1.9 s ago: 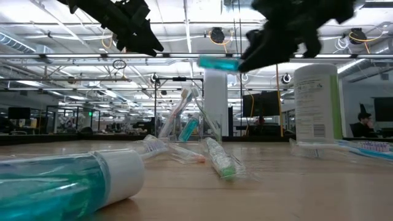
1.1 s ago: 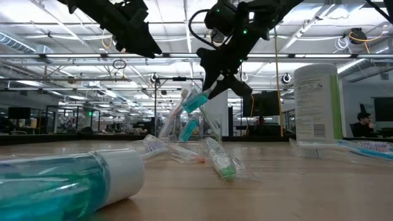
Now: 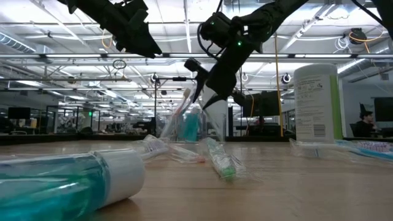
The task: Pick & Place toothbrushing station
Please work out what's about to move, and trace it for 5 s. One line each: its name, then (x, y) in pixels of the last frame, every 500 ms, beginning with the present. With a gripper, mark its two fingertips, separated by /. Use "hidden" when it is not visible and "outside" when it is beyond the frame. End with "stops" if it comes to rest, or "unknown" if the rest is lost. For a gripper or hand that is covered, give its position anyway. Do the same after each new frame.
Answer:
robot's right gripper: (204, 107)/(196, 101) (205, 107)/(194, 99) (209, 110)/(201, 102) (209, 113)/(200, 104) (199, 107)/(191, 98) (199, 102)/(192, 93) (200, 106)/(192, 97) (196, 104)/(189, 96) (200, 105)/(194, 96) (222, 79)/(221, 75) (315, 84)/(319, 83)

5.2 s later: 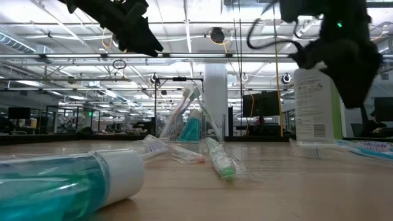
wrapped blue toothbrush: (371, 149) (371, 149) (371, 149) (333, 119) (270, 70) (227, 49) (219, 78) (218, 98) (218, 103) stops
robot's left gripper: (158, 55)/(163, 50) (158, 55)/(163, 49) (158, 54)/(163, 49) (158, 54)/(163, 49) (158, 54)/(163, 49) (159, 53)/(164, 48) (159, 53)/(164, 48) (159, 54)/(164, 48) (158, 54)/(164, 47) (156, 57)/(162, 48) (157, 64)/(164, 49)
robot's right gripper: (358, 108)/(365, 105) (372, 151)/(382, 148) (373, 155)/(378, 154) (350, 143)/(351, 144) (248, 72)/(248, 73) (228, 26)/(228, 26) (217, 76)/(217, 77) (219, 96)/(220, 97) (217, 89)/(222, 92) (230, 71)/(236, 73) (233, 61)/(238, 64)

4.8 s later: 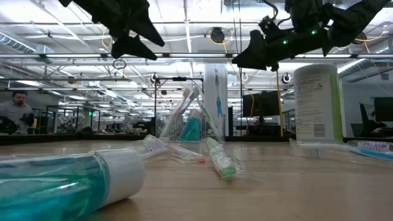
wrapped purple and white toothbrush: hidden hidden hidden hidden hidden hidden (14, 78) (125, 32) (179, 41) (178, 60) (172, 78)
robot's left gripper: (157, 58)/(164, 44) (154, 80)/(163, 62) (50, 100)/(35, 72) outside outside outside outside (149, 1)/(149, 1) (189, 29)/(190, 29) (188, 46)/(188, 46) (172, 61)/(172, 61)
robot's right gripper: (233, 60)/(238, 64) (233, 62)/(238, 65) (232, 56)/(237, 60) (232, 55)/(237, 59) (232, 58)/(238, 61) (232, 57)/(237, 61) (233, 58)/(238, 62) (234, 66)/(239, 70) (235, 70)/(240, 73) (236, 73)/(241, 76) (237, 75)/(242, 79)

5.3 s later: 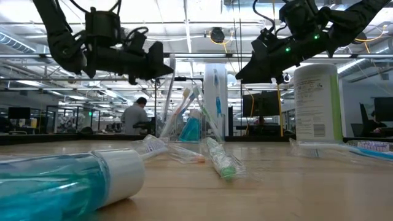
wrapped purple and white toothbrush: (169, 88) (168, 106) (168, 109) (168, 110) (171, 110) (173, 109) stops
small blue mouthwash bottle: (58, 185) (58, 185) (58, 185) (58, 185) (58, 185) (58, 185) (58, 185) (58, 185) (40, 188) (17, 190) (9, 191)
robot's left gripper: (173, 70)/(173, 70) (171, 91)/(171, 91) (170, 97)/(173, 96) (169, 94)/(176, 91) (165, 82)/(171, 74) (179, 14)/outside (182, 9)/outside (123, 119)/(128, 78) (107, 161)/(106, 138) (86, 172)/(71, 169) (98, 103)/(32, 88)
robot's right gripper: (237, 76)/(242, 80) (237, 77)/(243, 81) (237, 77)/(243, 81) (237, 77)/(242, 81) (236, 76)/(241, 81) (233, 65)/(238, 71) (230, 52)/(235, 58) (231, 60)/(235, 67) (231, 53)/(234, 61) (232, 48)/(234, 58) (232, 49)/(234, 58)

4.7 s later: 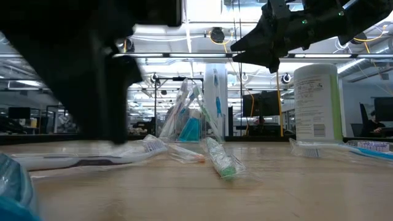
small blue mouthwash bottle: (7, 192) (10, 190) (14, 188) (39, 186) (90, 184) (87, 186) (123, 174) (181, 106) (191, 102) (196, 97) (203, 90)
robot's left gripper: (119, 139)/(93, 131) (50, 113)/outside (46, 148)/outside (40, 152)/outside (64, 150)/(12, 159) (75, 177)/(13, 194) (76, 176)/(31, 186) (153, 93)/(141, 99) (175, 88)/(165, 95) (182, 79)/(173, 87) (196, 69)/(187, 79)
robot's right gripper: (232, 48)/(234, 58) (232, 48)/(234, 58) (231, 48)/(233, 57) (231, 48)/(233, 57) (231, 48)/(233, 57) (231, 48)/(233, 57) (231, 48)/(233, 57) (233, 52)/(235, 61) (239, 60)/(235, 72) (225, 75)/(220, 87) (212, 70)/(205, 87)

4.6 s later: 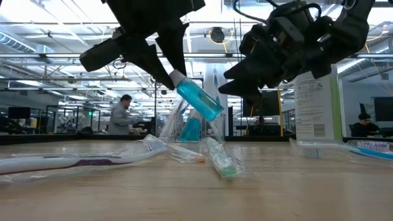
small blue mouthwash bottle: (196, 96) (205, 89) (213, 82) (216, 80) (216, 80) (216, 80) (214, 80) (208, 76) (204, 75) stops
robot's left gripper: (184, 78)/(174, 86) (197, 69)/(187, 79) (201, 62)/(192, 71) (204, 62)/(195, 72) (203, 63)/(195, 73) (205, 61)/(194, 76) (174, 45)/(162, 56) (159, 26)/(159, 24) (178, 43)/(180, 31) (191, 57)/(194, 49) (191, 62)/(194, 55)
robot's right gripper: (224, 75)/(219, 89) (209, 67)/(203, 84) (210, 66)/(204, 84) (208, 69)/(203, 80) (207, 72)/(203, 81) (207, 72)/(203, 81) (206, 73)/(202, 81) (201, 58)/(197, 64) (197, 71)/(194, 75) (197, 71)/(194, 75) (196, 67)/(193, 71)

